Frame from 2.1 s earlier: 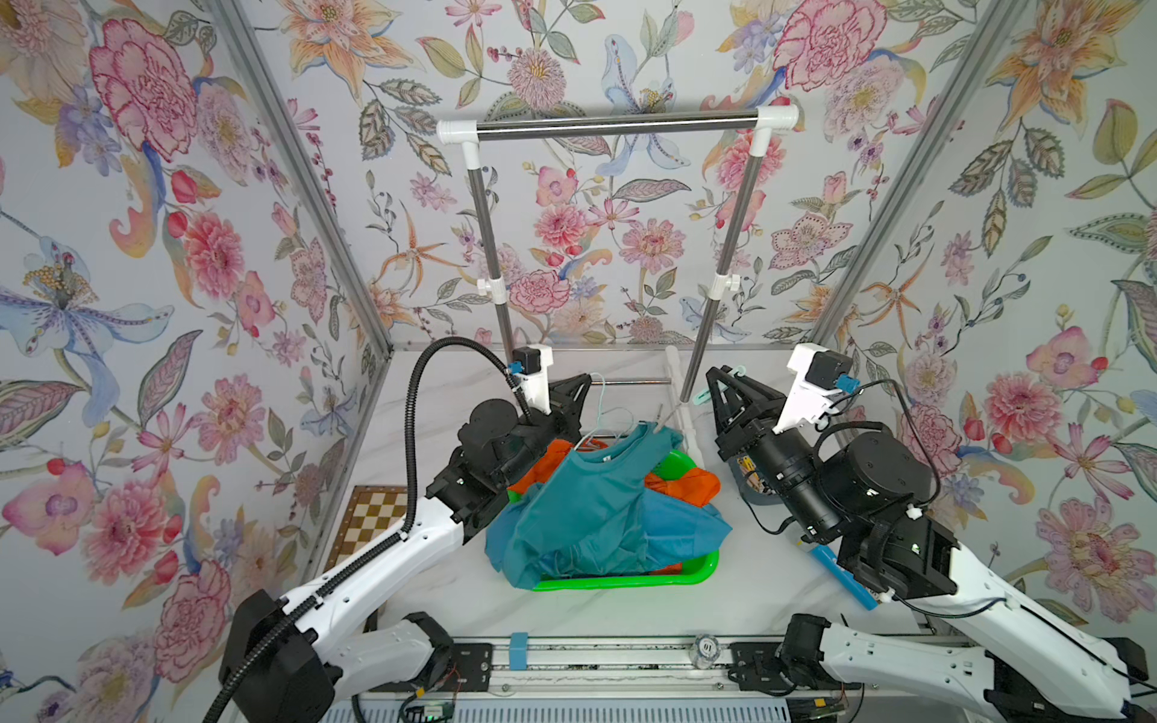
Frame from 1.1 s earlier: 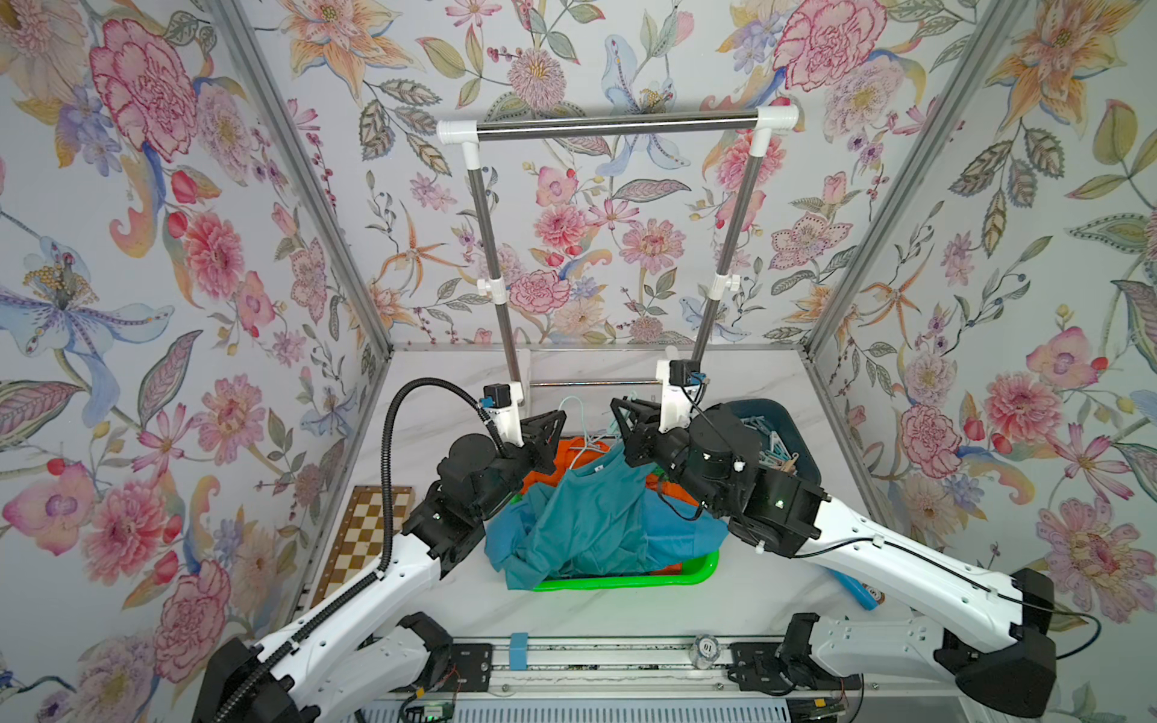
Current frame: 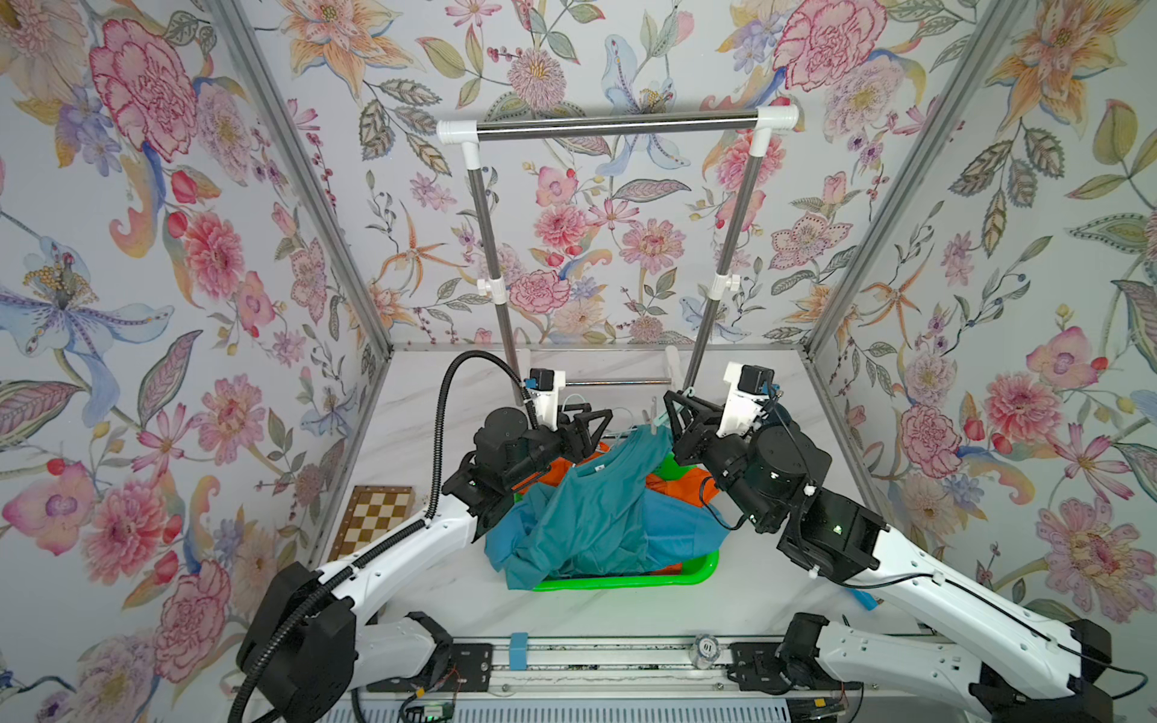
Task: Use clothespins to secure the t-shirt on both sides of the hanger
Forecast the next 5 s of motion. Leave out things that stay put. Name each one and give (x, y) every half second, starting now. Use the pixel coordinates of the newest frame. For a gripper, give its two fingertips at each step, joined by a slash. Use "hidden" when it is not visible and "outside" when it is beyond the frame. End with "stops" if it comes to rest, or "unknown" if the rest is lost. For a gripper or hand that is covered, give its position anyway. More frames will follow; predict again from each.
teal t-shirt: (589, 508) (589, 508) (584, 506) (588, 508) (588, 508) (589, 508) (589, 508) (589, 487) (589, 465) (594, 459) (599, 456)
white wire hanger: (598, 445) (598, 445) (588, 446) (606, 445) (605, 444) (604, 443) (604, 443) (596, 399) (587, 356) (596, 346) (609, 344)
beige clothespin: (651, 418) (651, 418) (629, 412) (651, 416) (652, 416) (653, 416) (654, 416) (635, 364) (617, 312) (623, 300) (636, 299)
robot's left gripper: (592, 408)/(611, 414) (594, 408)/(616, 415) (570, 423)/(597, 430) (571, 447)/(599, 452) (580, 453)/(600, 455) (602, 415)/(607, 415) (599, 419)/(609, 421) (603, 405)/(604, 405) (569, 311)/(571, 311) (604, 299)/(606, 299) (602, 293)/(604, 293)
robot's right gripper: (668, 394)/(675, 394) (676, 392)/(683, 392) (662, 394)/(669, 395) (665, 392)/(672, 392) (670, 390)/(677, 390) (673, 389)/(680, 389) (675, 389)/(681, 389) (677, 389)/(683, 389) (671, 373)/(679, 372) (610, 390)/(619, 386) (571, 412)/(583, 408)

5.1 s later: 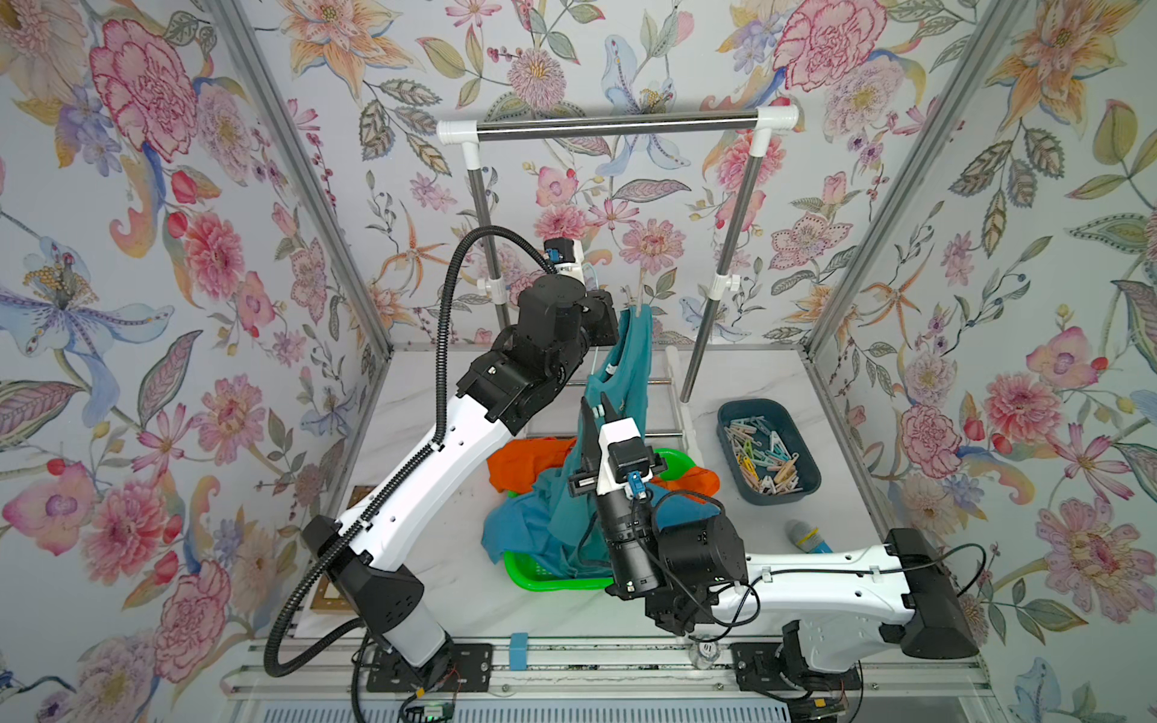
white wire hanger: (611, 343) (629, 331) (642, 330) (645, 333) stops
beige clothespin: (638, 298) (649, 285) (658, 282) hidden hidden hidden hidden hidden hidden hidden hidden
robot's left gripper: (601, 294)/(603, 294) (618, 271)/(620, 271) (635, 277)/(638, 277) (635, 277)/(637, 277) (635, 278)/(638, 278) (639, 282)/(641, 282) stops
robot's right gripper: (587, 398)/(599, 395) (652, 355)/(662, 355) (621, 365)/(631, 363) (639, 366)/(649, 364) (653, 364)/(662, 364) (653, 365)/(660, 366) (625, 373)/(634, 373) (606, 378)/(616, 378) (611, 377)/(621, 376) (606, 375)/(643, 375) (603, 378)/(657, 378)

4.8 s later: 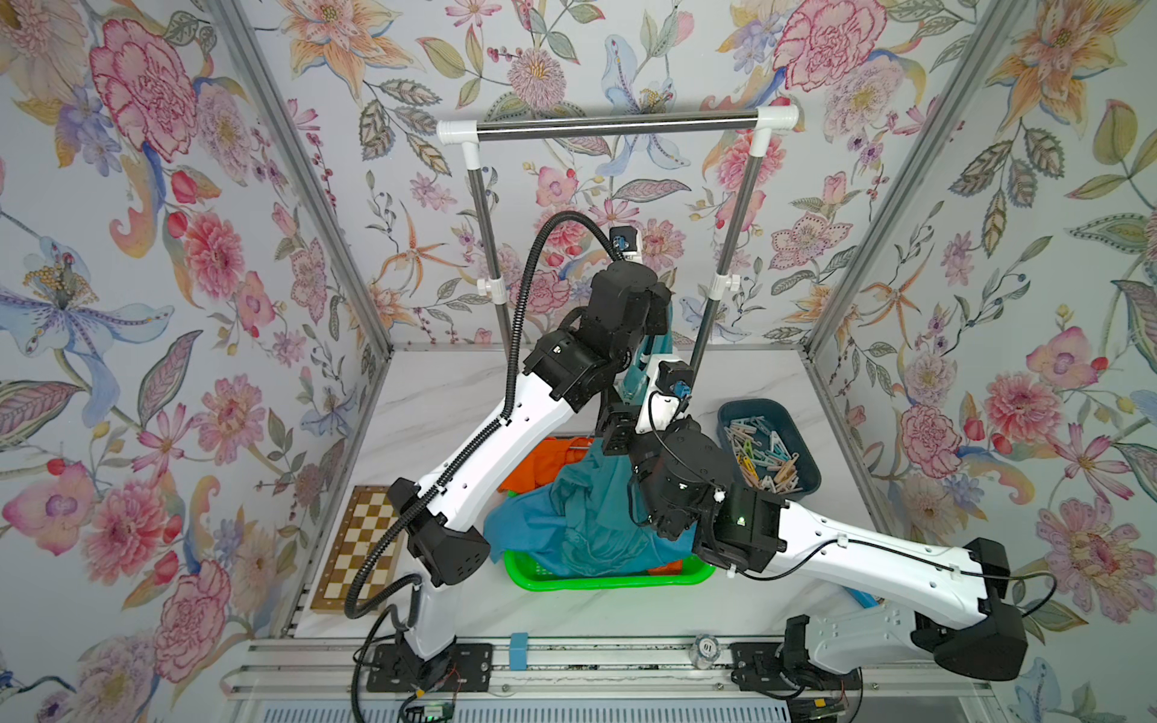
teal t-shirt: (609, 454) (613, 455) (614, 455) (609, 434) (601, 425) (592, 438) (584, 452) (589, 468) (588, 474) (591, 474) (595, 463)
white wire hanger: (651, 338) (654, 338) (639, 337) (611, 314) (596, 306) (589, 327) (582, 347) (582, 367) (582, 372) (586, 372) (602, 356)
mint green clothespin: hidden hidden (610, 391) (549, 370) (511, 361) (500, 376) (490, 392) (475, 408) (472, 401) (470, 390) hidden
beige clothespin: hidden (680, 293) (670, 298) (679, 286) (689, 287) (682, 313) (674, 340) hidden hidden (683, 407) (694, 399)
robot's left gripper: (644, 284)/(647, 284) (651, 282)/(653, 282) (642, 293)/(644, 293) (607, 247)/(609, 248) (609, 255)/(611, 257) (601, 275)/(602, 276) (601, 311)/(602, 312) (598, 330)/(599, 331) (600, 335)/(601, 337) (602, 335)/(603, 340) (575, 298)/(606, 338)
robot's right gripper: (606, 377)/(647, 377) (604, 381)/(665, 378) (678, 365)/(733, 368) (733, 334)/(808, 314) (673, 314)/(730, 273) (641, 345)/(676, 299) (633, 371)/(655, 323) (607, 382)/(621, 345) (592, 389)/(597, 370) (592, 382)/(592, 381) (611, 363)/(611, 363)

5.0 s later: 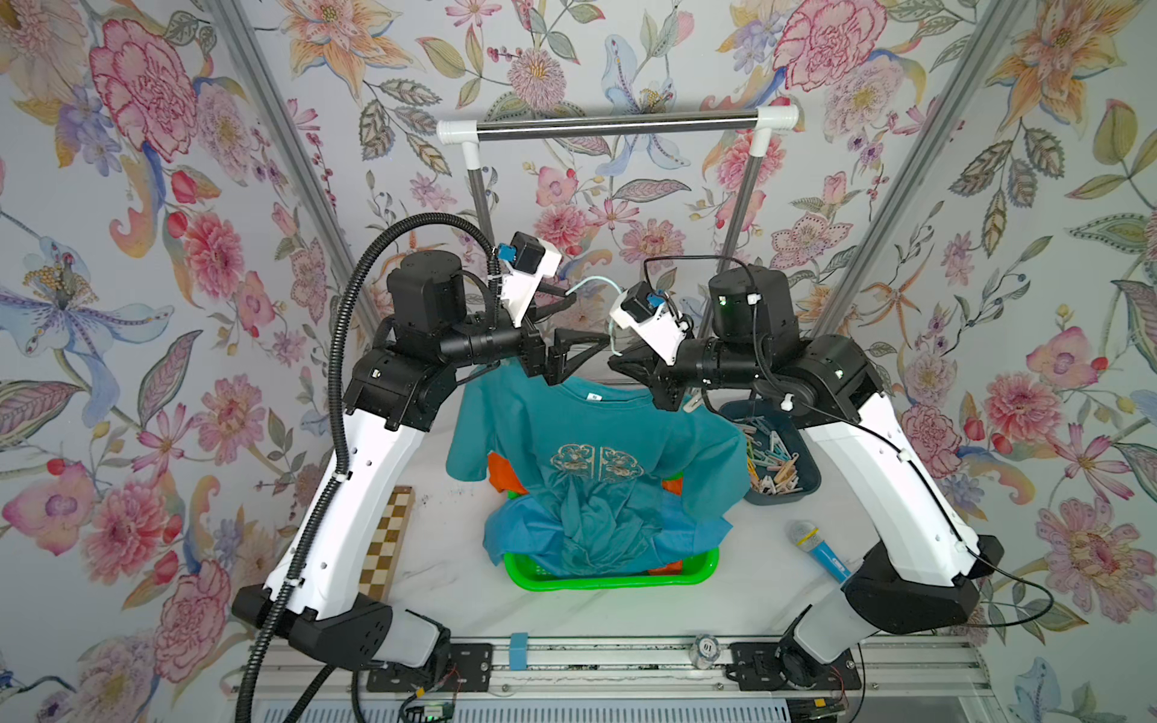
teal t-shirt: (595, 463) (653, 416) (662, 331) (659, 298) (669, 268) (665, 272) (659, 291) (676, 315) (711, 331) (717, 340) (723, 349)
white wire hanger: (602, 356) (667, 289) (700, 195) (697, 180) (713, 165) (708, 172) (699, 185) (708, 202) (733, 214) (745, 222) (756, 229)
mint green clothespin: hidden (578, 248) (651, 150) (661, 110) (682, 81) (668, 95) (641, 127) (638, 170) (673, 191) (691, 191) (710, 190)
beige clothespin: (694, 399) (741, 361) hidden hidden hidden hidden hidden hidden hidden hidden hidden
metal clothes rack: (615, 271) (615, 271) (615, 271) (615, 271) (615, 271) (615, 271) (615, 271) (615, 271) (618, 273) (627, 278) (636, 283)
robot's left gripper: (575, 298)/(606, 338) (479, 254)/(540, 270) (446, 252)/(513, 262) (460, 269)/(522, 279) (473, 286)/(531, 293) (476, 286)/(533, 292) (480, 289)/(537, 295) (487, 296)/(542, 303) (483, 310)/(538, 317) (470, 316)/(527, 323) (480, 320)/(535, 325)
robot's right gripper: (611, 363)/(611, 363) (678, 294)/(678, 293) (711, 219)/(712, 218) (699, 187)/(700, 187) (725, 171)/(725, 171) (711, 186)/(711, 186) (681, 199)/(706, 193) (676, 218)/(742, 204) (743, 234)/(818, 221) (729, 224)/(798, 214) (794, 184)/(851, 185)

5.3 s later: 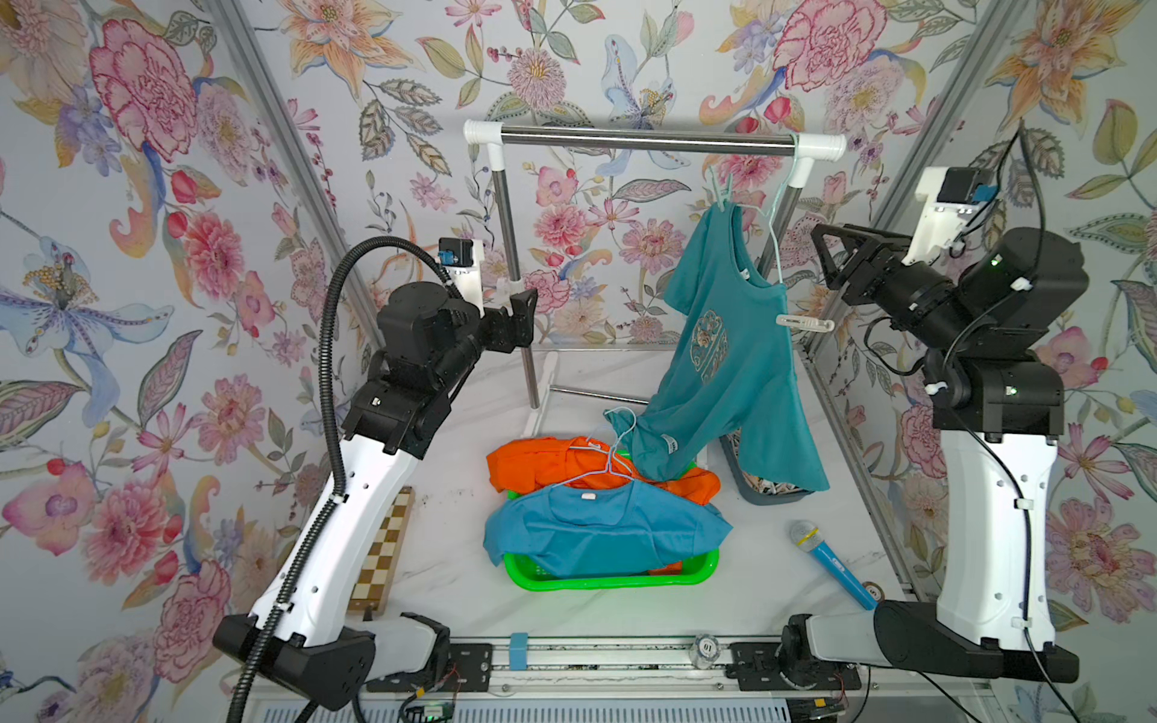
teal t-shirt: (727, 354) (712, 355) (711, 355) (701, 340) (680, 322) (687, 318) (685, 321) (686, 318) (696, 313) stops
white wire hanger: (763, 233) (760, 233) (758, 229) (742, 210) (717, 196) stops
mint green clothespin: (721, 190) (734, 183) (736, 184) (717, 174) (684, 160) (670, 161) (684, 157) (681, 157) (662, 159) stops
beige clothespin: (804, 324) (783, 325) (776, 319) (760, 290) (743, 265) (753, 249) (742, 250) (746, 251) (763, 251) stops
metal clothes rack: (642, 286) (642, 286) (638, 283) (621, 273) (607, 264) stops
robot's left gripper: (482, 287)/(534, 292) (481, 260)/(527, 262) (502, 245)/(529, 246) (492, 228)/(507, 228) (476, 219)/(493, 218) (453, 230)/(499, 228) (425, 239)/(482, 239) (416, 300)/(474, 303) (483, 403)/(527, 412) (516, 448)/(556, 459) (546, 430)/(586, 445)
robot's right gripper: (815, 228)/(840, 229) (782, 247)/(794, 250) (764, 253)/(773, 254) (725, 250)/(728, 250) (686, 234)/(689, 235) (704, 230)/(717, 236) (793, 224)/(812, 231) (776, 310)/(805, 304) (630, 463)/(645, 451) (707, 478)/(716, 477) (769, 478)/(790, 491)

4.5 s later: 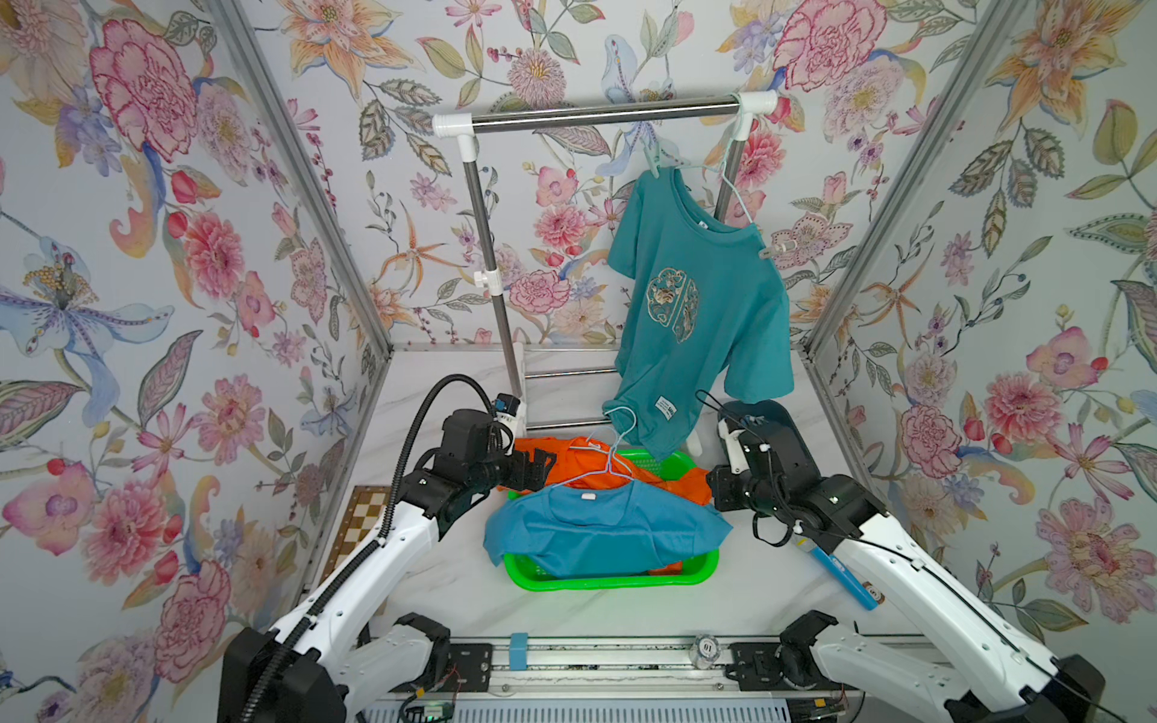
pale pink clothespin: hidden (754, 436) (754, 436) (754, 436) (754, 436) (747, 430) (752, 438) (729, 459) (642, 501) (595, 472) (601, 461)
robot's left gripper: (516, 448)/(556, 459) (546, 430)/(586, 445) (552, 425)/(592, 439) (555, 425)/(595, 439) (557, 422)/(596, 435) (557, 421)/(597, 434) (557, 420)/(597, 433) (565, 414)/(604, 428) (581, 412)/(615, 425) (572, 435)/(602, 450) (586, 439)/(605, 450)
robot's right gripper: (707, 478)/(716, 477) (769, 478)/(790, 491) (767, 434)/(788, 443) (759, 438)/(782, 445) (758, 440)/(765, 442) (755, 432)/(755, 432) (771, 431)/(771, 431) (745, 463)/(746, 464) (644, 515)/(644, 515) (598, 485)/(599, 485) (601, 467)/(601, 467)

